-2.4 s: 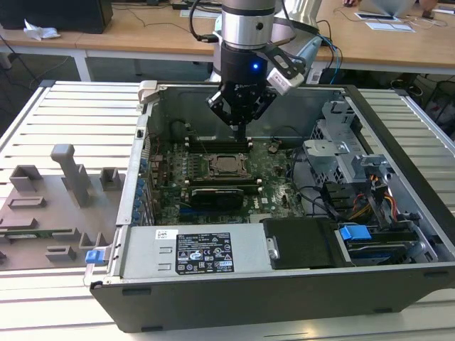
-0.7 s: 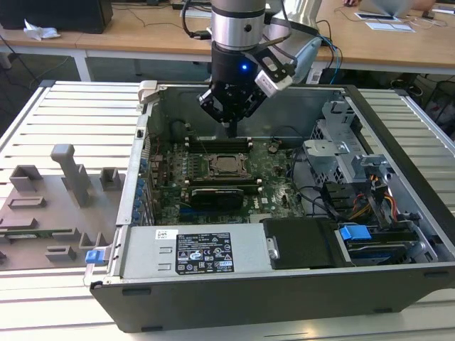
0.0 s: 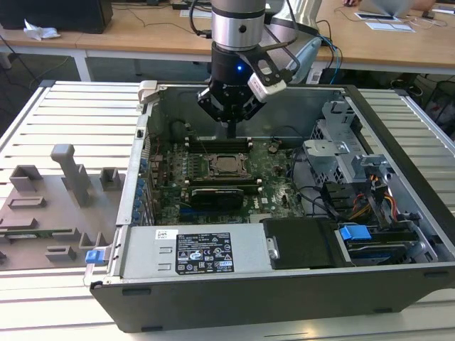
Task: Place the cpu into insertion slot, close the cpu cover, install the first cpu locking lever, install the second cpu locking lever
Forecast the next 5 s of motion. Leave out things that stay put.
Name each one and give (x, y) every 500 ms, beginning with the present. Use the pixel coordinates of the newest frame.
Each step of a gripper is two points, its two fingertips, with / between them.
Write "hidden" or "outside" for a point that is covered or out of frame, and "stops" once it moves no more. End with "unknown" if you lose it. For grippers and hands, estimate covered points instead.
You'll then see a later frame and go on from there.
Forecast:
gripper: (231, 137)/(231, 137) (231, 137)/(230, 137) (230, 137)/(230, 137) (230, 137)/(230, 137) (229, 137)/(229, 137) (230, 137)/(229, 137) (229, 138)/(229, 138) (222, 138)/(222, 138) (220, 138)/(219, 138) (216, 138)/(215, 138) (212, 138)/(212, 138)

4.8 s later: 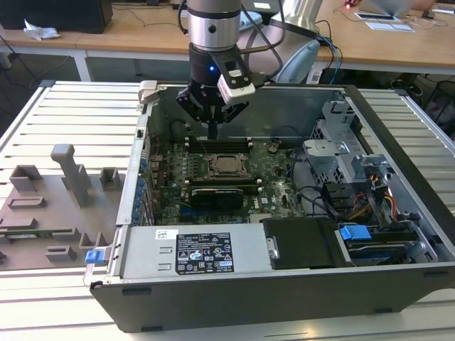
gripper: (213, 138)/(213, 138) (210, 138)/(210, 138) (207, 138)/(207, 138) (200, 138)/(200, 138) (197, 138)/(196, 138) (193, 136)/(193, 136) (190, 136)/(189, 136) (187, 137)/(187, 137) (186, 137)/(186, 137) stops

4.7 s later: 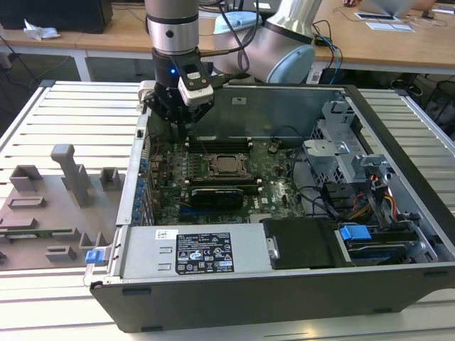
metal CPU locking lever: (203, 146) (203, 146) (203, 146) (203, 146) (203, 145) (203, 145) (204, 145) (205, 144) (208, 144) (214, 146) (223, 148)
gripper: (184, 138)/(183, 138) (183, 138)/(183, 138) (184, 136)/(183, 136) (185, 132)/(184, 132) (188, 132)/(188, 132) (191, 132)/(191, 132) (195, 133)/(195, 133) (198, 133)/(198, 133) (202, 133)/(201, 133) (209, 133)/(209, 133) (215, 133)/(214, 133)

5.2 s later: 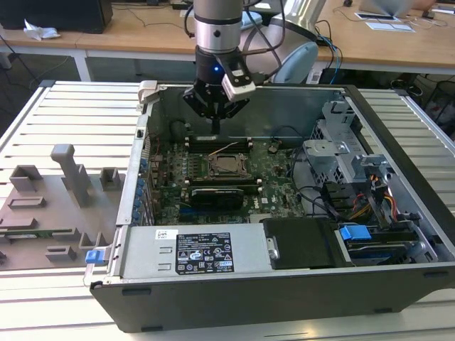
gripper: (216, 133)/(216, 133) (216, 134)/(216, 134) (216, 135)/(216, 135) (216, 137)/(216, 137) (216, 139)/(216, 139) (216, 142)/(216, 142) (216, 144)/(215, 144) (215, 143)/(215, 143) (217, 146)/(217, 146) (220, 147)/(219, 147) (223, 148)/(222, 148)

